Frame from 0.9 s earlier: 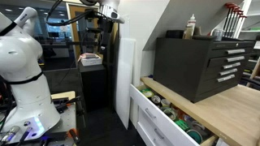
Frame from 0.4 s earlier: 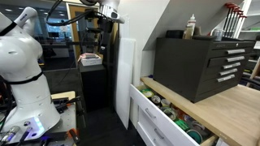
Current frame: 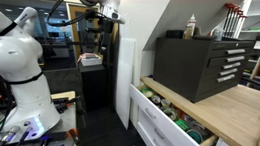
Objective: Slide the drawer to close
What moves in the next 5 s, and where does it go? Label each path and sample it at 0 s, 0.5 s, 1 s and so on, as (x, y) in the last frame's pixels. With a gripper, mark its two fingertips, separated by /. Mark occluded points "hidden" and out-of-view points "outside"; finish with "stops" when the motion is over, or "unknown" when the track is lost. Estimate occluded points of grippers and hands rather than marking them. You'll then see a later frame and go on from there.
gripper: (103, 54)/(100, 53) (114, 63)/(109, 61) (123, 75)/(116, 71) (123, 77)/(117, 73) (125, 87)/(118, 84) (129, 99)/(123, 94) (137, 107)/(131, 101) (142, 109)/(135, 104) (144, 112)/(138, 106) (147, 117)/(141, 111) (152, 115)/(146, 109)

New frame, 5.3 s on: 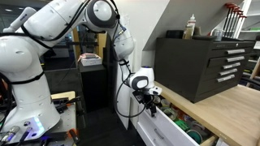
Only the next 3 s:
white drawer with metal handle: (166, 116) (166, 116) (168, 115) (172, 114) (176, 113) stops
gripper: (154, 116)/(148, 109) (156, 119)/(150, 112) (159, 117)/(152, 110) (163, 112)/(156, 106) (168, 110)/(160, 104) (167, 108)/(159, 103) (160, 104)/(153, 98)

